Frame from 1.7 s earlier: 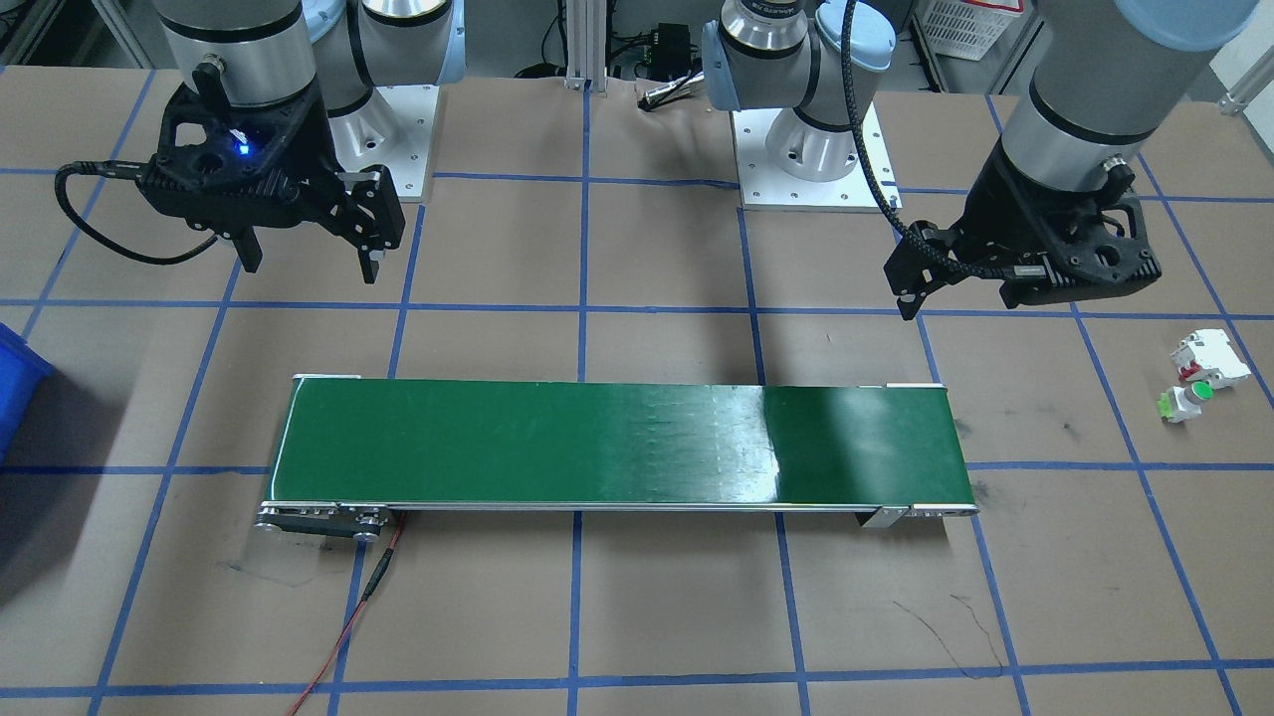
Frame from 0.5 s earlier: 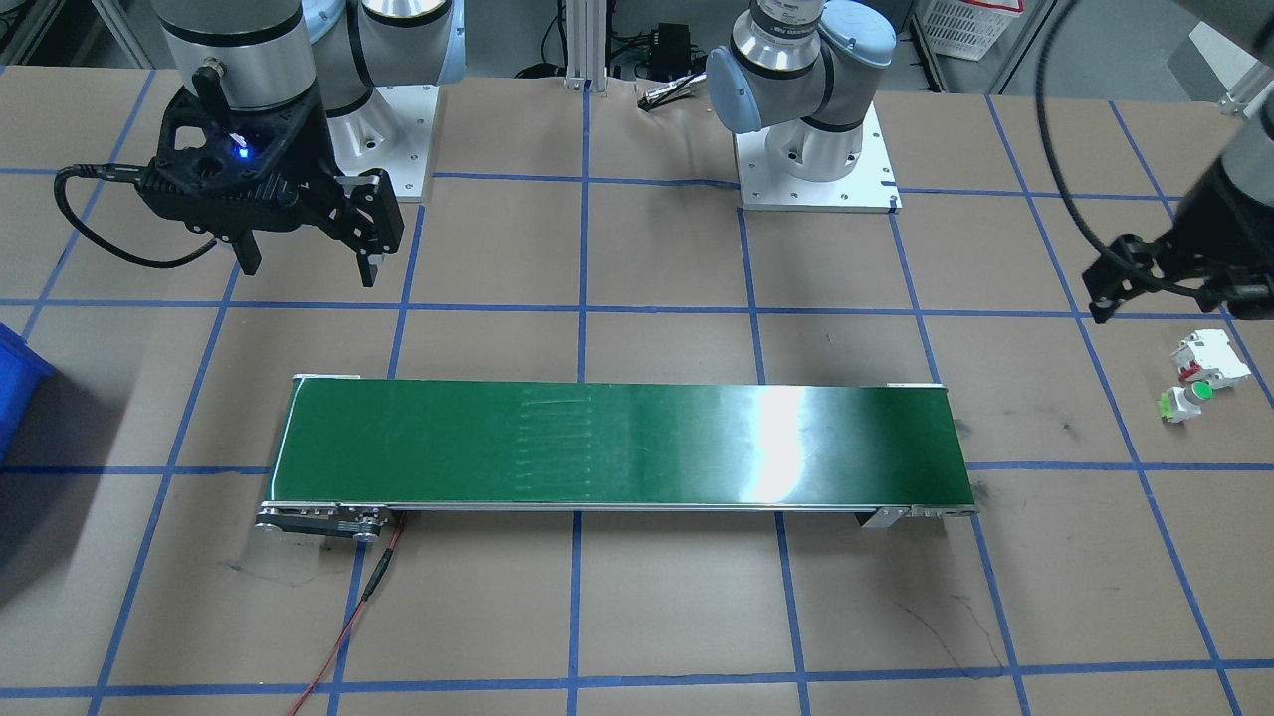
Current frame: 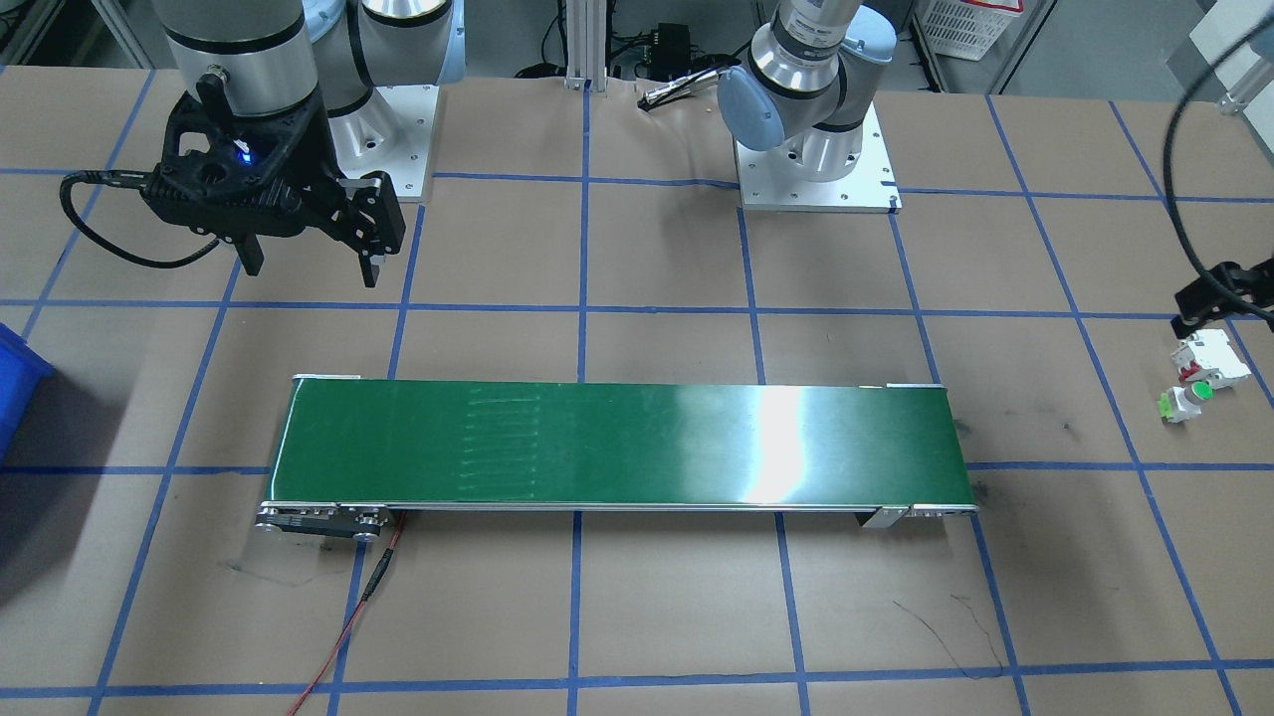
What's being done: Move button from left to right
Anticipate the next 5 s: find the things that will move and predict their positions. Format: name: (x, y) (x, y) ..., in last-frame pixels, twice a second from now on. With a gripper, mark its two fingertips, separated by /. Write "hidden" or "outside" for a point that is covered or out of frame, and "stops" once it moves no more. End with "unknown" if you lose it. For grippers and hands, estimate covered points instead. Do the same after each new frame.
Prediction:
green-capped push button: (1184, 402) (1184, 402) (1184, 402) (1184, 402) (1184, 402) (1185, 402) (1190, 403) (1217, 397) (1216, 397) (1111, 428) (1015, 439)
right gripper: (1180, 334)/(1270, 328) (1188, 352)/(1263, 350) (1195, 370)/(1256, 373) (1186, 382)/(1238, 385) (1173, 393)/(1218, 395) (1161, 404)/(1199, 404) (1172, 405)/(1207, 402) (1200, 396)/(1235, 397) (1198, 394)/(1235, 398) (1089, 426)/(1132, 426) (995, 437)/(1037, 438)

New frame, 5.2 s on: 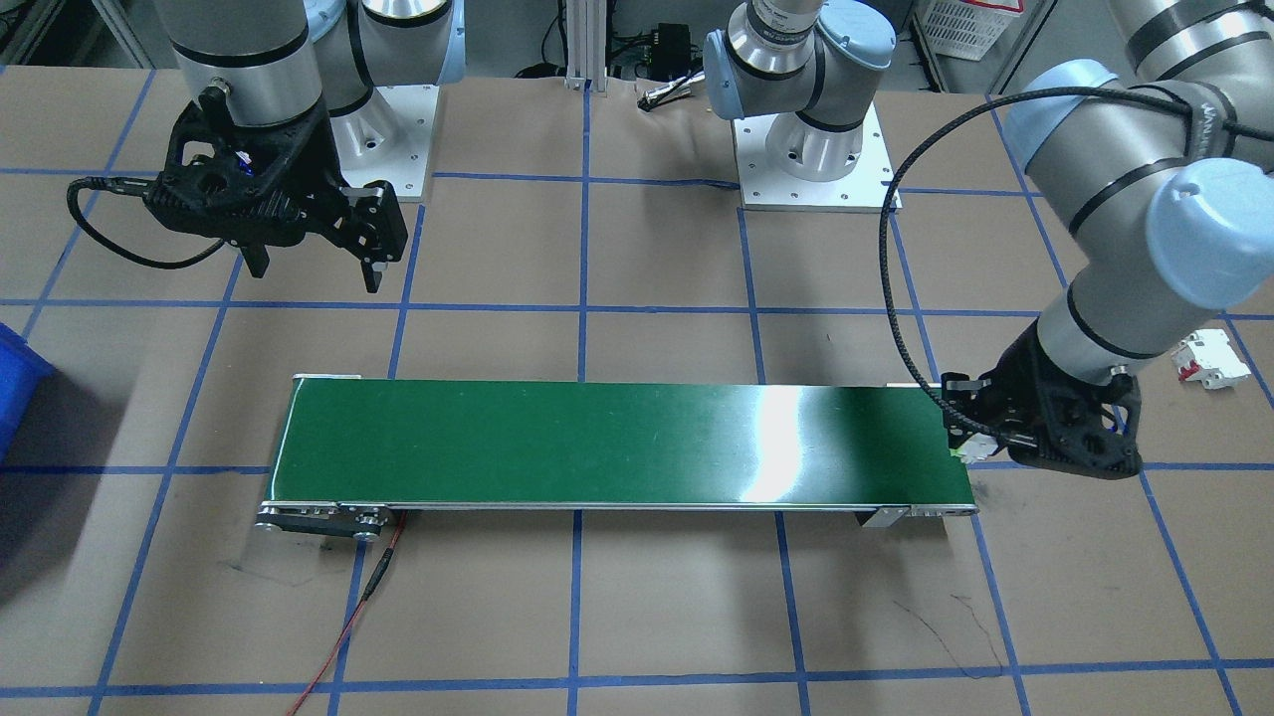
green-capped push button: (975, 442) (966, 446) (958, 450) (952, 452) (914, 450) (847, 448) (795, 447) (756, 447) (708, 448) (641, 448) (573, 449)
left gripper: (259, 276)/(372, 290) (258, 281)/(370, 296) (257, 285)/(369, 301) (257, 286)/(369, 302) (267, 298)/(380, 310) (287, 321)/(398, 325) (336, 351)/(427, 356) (410, 387)/(466, 400) (470, 414)/(502, 433) (498, 423)/(530, 436) (526, 432)/(557, 440)
right gripper: (955, 440)/(997, 442) (947, 440)/(986, 451) (938, 440)/(974, 461) (933, 437)/(974, 470) (936, 408)/(994, 435) (944, 356)/(1029, 361) (958, 326)/(1057, 319) (978, 316)/(1081, 306) (991, 309)/(1097, 297) stops

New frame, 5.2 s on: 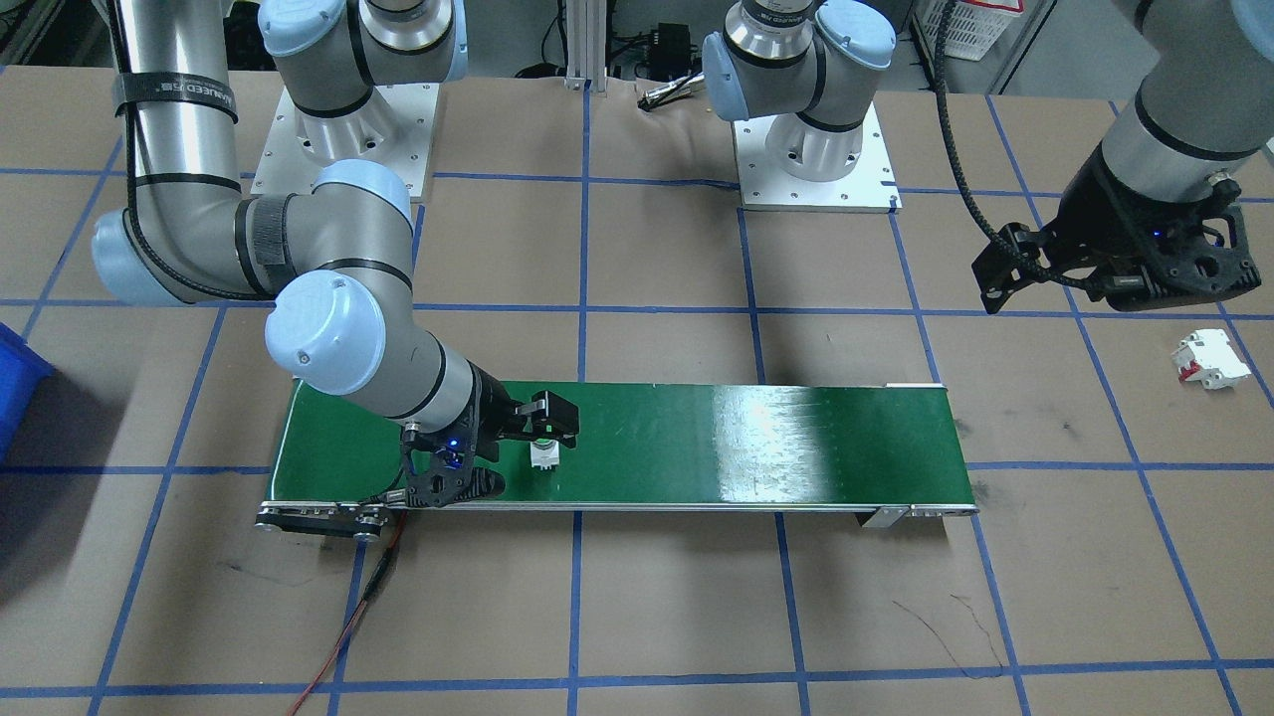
green-capped push button: (543, 450) (499, 450) (462, 456) (321, 452) (88, 438) hidden hidden hidden hidden hidden hidden
left gripper: (538, 436)/(569, 442) (497, 440)/(541, 444) (455, 460)/(496, 448) (308, 454)/(354, 444) (72, 426)/(127, 434) outside outside outside outside outside outside

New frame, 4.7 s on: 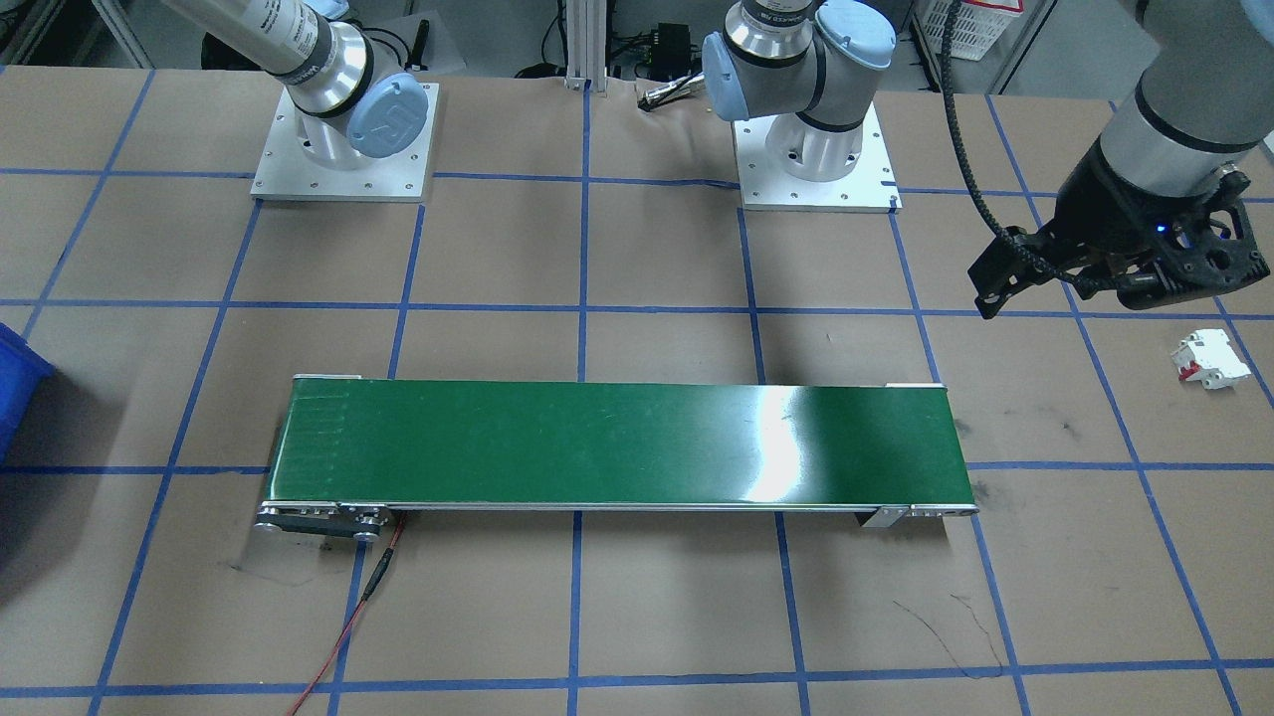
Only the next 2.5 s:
left gripper: outside outside outside (10, 334)/(131, 334) (107, 327)/(227, 327) (287, 314)/(404, 314)

